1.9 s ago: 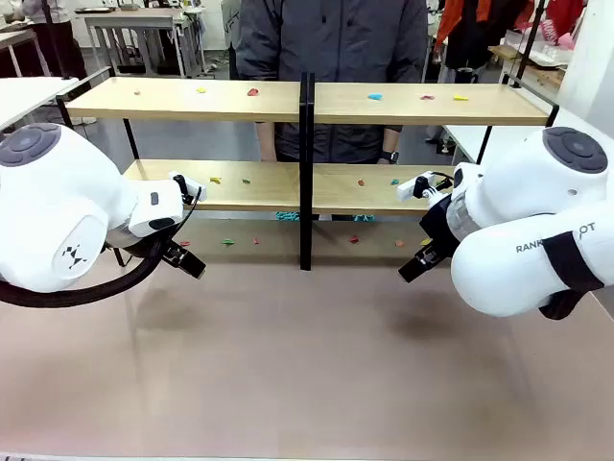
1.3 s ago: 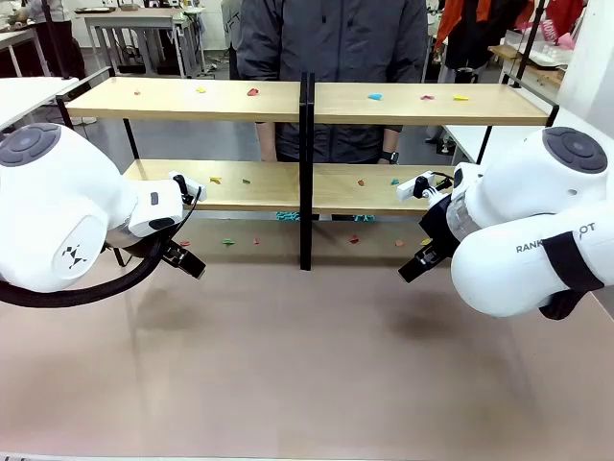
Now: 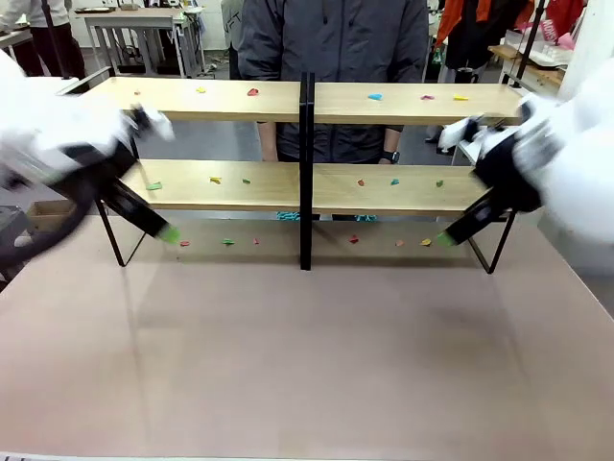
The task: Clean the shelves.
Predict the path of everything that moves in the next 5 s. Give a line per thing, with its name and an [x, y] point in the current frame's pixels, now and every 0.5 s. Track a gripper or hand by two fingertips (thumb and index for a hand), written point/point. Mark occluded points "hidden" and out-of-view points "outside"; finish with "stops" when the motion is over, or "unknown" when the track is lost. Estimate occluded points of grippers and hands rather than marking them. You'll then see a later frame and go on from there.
turquoise microfiber duster: [365, 213] [365, 212] [365, 211] [359, 203] [360, 155] [360, 47] [380, 12] hidden [390, 1] [389, 3] [396, 11]
hand on the right: [376, 180]/[378, 192] [379, 176]/[381, 189] [383, 173]/[385, 186] [379, 166]/[385, 177] [377, 127]/[386, 136] [367, 43]/[373, 58] [387, 5]/[395, 11] outside outside [390, 4]/[399, 0] [388, 11]/[399, 5]
robot's left gripper: [178, 244]/[151, 218] [140, 197]/[113, 170] outside outside [15, 90]/outside [15, 94]/outside [17, 96]/outside [21, 103]/[4, 91] [22, 104]/[5, 91] [25, 108]/[9, 95] [26, 110]/[10, 97]
robot's right gripper: [467, 221]/[435, 244] [525, 186]/[488, 209] outside outside outside/[600, 139] outside outside/[612, 98] outside/[603, 107] outside/[604, 118] outside outside

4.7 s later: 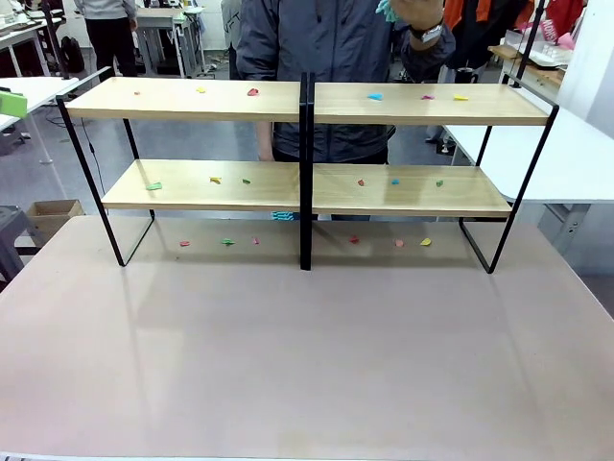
turquoise microfiber duster: [389, 5] [400, 14] [412, 24] [424, 34] [421, 31] [420, 29] [418, 28] [416, 27] [416, 27] [417, 27] [447, 24]
hand on the right: [390, 4]/[399, 0] [387, 15]/[399, 9] [383, 27]/[398, 18] [380, 38]/[398, 27] [378, 37]/[397, 25] [377, 35]/[395, 24] [377, 34]/[395, 24] [377, 34]/[395, 23] [377, 34]/[395, 24] [375, 37]/[394, 31] [372, 73]/[391, 83]
robot's right gripper: outside outside outside outside [559, 52]/outside [508, 77]/[487, 13] [423, 68]/outside [426, 58]/[424, 4] [422, 47]/[421, 31] [421, 45]/[420, 35] [447, 36]/[446, 26]

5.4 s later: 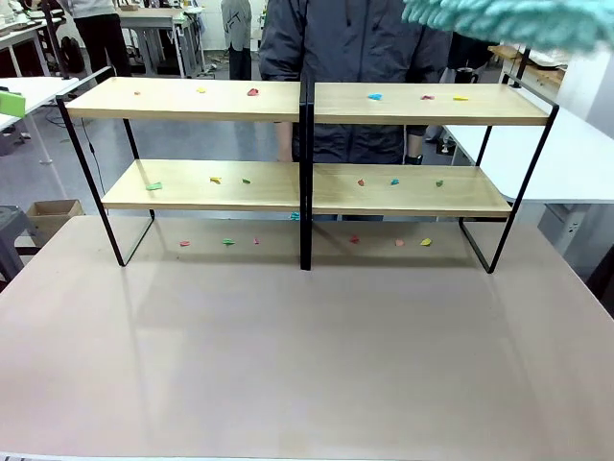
turquoise microfiber duster: [556, 14] [572, 134] [575, 178] [574, 173] [574, 174] [579, 128] [589, 53] [593, 41] [591, 50] [571, 91] [547, 154]
turquoise microfiber duster: [298, 214] [292, 218] hidden hidden [363, 195] [329, 161] [295, 123] [272, 122] [254, 143] [209, 149] [167, 152]
hand on the left: [292, 183]/[288, 194] [280, 211]/[275, 220] [280, 211]/[274, 218] [299, 182]/[294, 194] [340, 146]/[328, 159] [306, 116]/[302, 127] [269, 70]/[265, 81] [261, 73]/[254, 83] [258, 88]/[250, 98] [240, 94]/[227, 105] [214, 105]/[201, 119]
hand on the right: [407, 183]/[410, 196] [386, 211]/[388, 220] [373, 210]/[377, 217] [363, 185]/[365, 197] [343, 171]/[345, 184] [363, 174]/[366, 187] [393, 179]/[395, 191] [373, 177]/[375, 190] stops
robot's right gripper: outside outside outside outside outside outside outside outside outside outside [601, 185]/[598, 179]

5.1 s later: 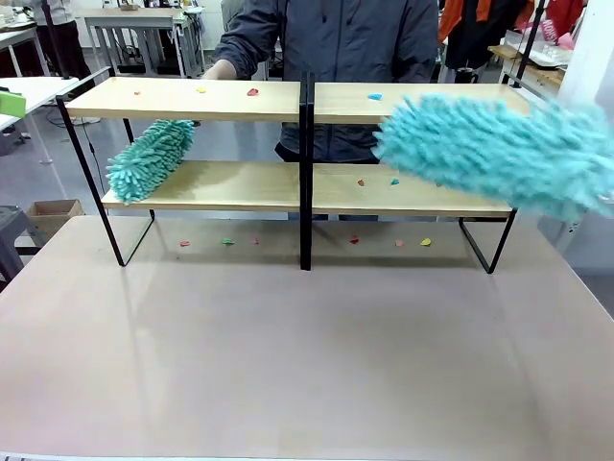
turquoise microfiber duster: [542, 166] [569, 184] [540, 165] [480, 178] [409, 264] [393, 290] [305, 278] [286, 270] [276, 263] [263, 258] [251, 256]
turquoise microfiber duster: [159, 153] [134, 154] [126, 152] [163, 161] [262, 191] [272, 207] hidden hidden [275, 213] [294, 187] [324, 143]
hand on the left: [209, 108]/[196, 122] [197, 113]/[183, 127] [196, 113]/[182, 126] [218, 123]/[204, 136] [265, 149]/[255, 161] [265, 174]/[260, 185] [262, 202]/[258, 212] [263, 207]/[260, 217] [266, 192]/[262, 203] [278, 159]/[271, 170] [297, 123]/[287, 132]
hand on the right: [375, 177]/[377, 189] [372, 177]/[374, 189] [371, 177]/[373, 189] [368, 177]/[370, 190] [364, 179]/[366, 192] [357, 179]/[359, 191] outside outside outside outside outside
robot's right gripper: outside outside outside [592, 185]/[588, 180] [477, 277]/[472, 276] [441, 319]/[435, 319] [328, 302]/[321, 302] [318, 301]/[311, 301] [291, 292]/[286, 292] [290, 288]/[285, 288] [289, 294]/[283, 293]

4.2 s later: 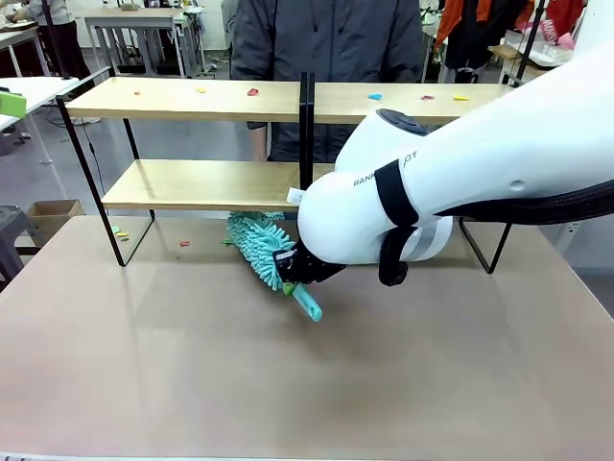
turquoise microfiber duster: [271, 259] [258, 257] [246, 255] [234, 254] [206, 258] [189, 281] [178, 290] [259, 277] [365, 268] [456, 230] [540, 157]
turquoise microfiber duster: [275, 213] [306, 169] [336, 125] [366, 82] [337, 38] [291, 37] [268, 55] [203, 60] [150, 62] [130, 61] [118, 60]
orange paper scrap: [137, 93] [137, 93] [137, 93] [137, 93] [137, 93] [137, 93] [137, 93] hidden hidden hidden [97, 236]
yellow paper scrap: [201, 90] [201, 90] [201, 90] [201, 90] [201, 90] [201, 90] [201, 90] hidden hidden hidden [119, 219]
red paper scrap: [252, 92] [252, 92] [252, 92] [252, 92] [252, 92] [252, 92] [252, 92] hidden hidden hidden [128, 219]
green paper scrap: [228, 242] hidden hidden hidden hidden hidden [79, 340] stops
hand on the left: [267, 181]/[262, 193] [286, 145]/[278, 155] [305, 108]/[293, 117] [324, 71]/[309, 79] [302, 27]/[297, 48] [280, 18]/[269, 39] [273, 22]/[252, 35] [227, 23]/[223, 34] [187, 25]/[196, 34] [171, 27]/[181, 34] [161, 29]/[171, 34]
robot's right gripper: [290, 292]/[284, 292] [291, 284]/[285, 283] [283, 296]/[277, 295] [249, 285]/[243, 284] [221, 286]/[215, 286] [220, 298]/[214, 299] [245, 300]/[242, 301] [290, 291]/[287, 291] [430, 310]/[429, 309] [467, 310]/[467, 309] outside

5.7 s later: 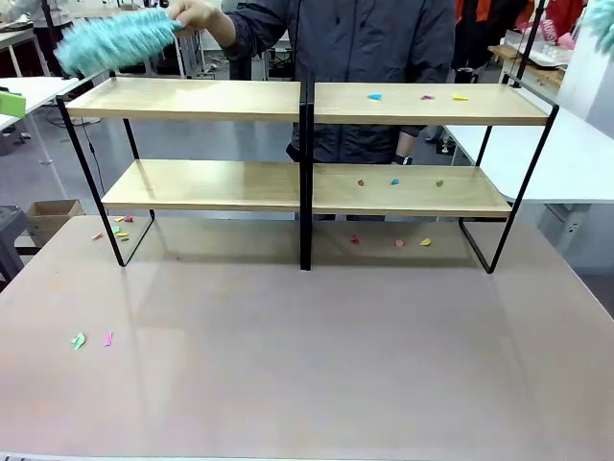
turquoise microfiber duster: [606, 24] [602, 31] [602, 31] [602, 31] [587, 130] [566, 258] [519, 242] [473, 208] [459, 202] [433, 186] [460, 195]
turquoise microfiber duster: [123, 39] [144, 14] [293, 141] [296, 210] [291, 219] hidden [293, 214] [309, 201] [319, 184] [325, 185] [324, 195]
hand on the left: [171, 13]/[178, 24] [190, 7]/[196, 17] [261, 109]/[255, 125] [296, 177]/[291, 188] [286, 209]/[282, 219] [286, 210]/[281, 219] [285, 183]/[281, 194] [295, 159]/[290, 171] [298, 131]/[296, 143] [320, 129]/[314, 141] [334, 152]/[320, 158]
hand on the right: [392, 182]/[394, 195] [394, 182]/[396, 195] [408, 182]/[410, 195] [406, 182]/[408, 195] [391, 211]/[393, 221] [393, 211]/[395, 221] [395, 188]/[397, 200] [399, 180]/[401, 193] [406, 179]/[408, 191] stops
robot's right gripper: outside outside outside outside outside outside [612, 271]/[612, 272] [516, 229]/[512, 229] [500, 226]/[496, 226] [459, 213]/[454, 212] [495, 226]/[490, 225]

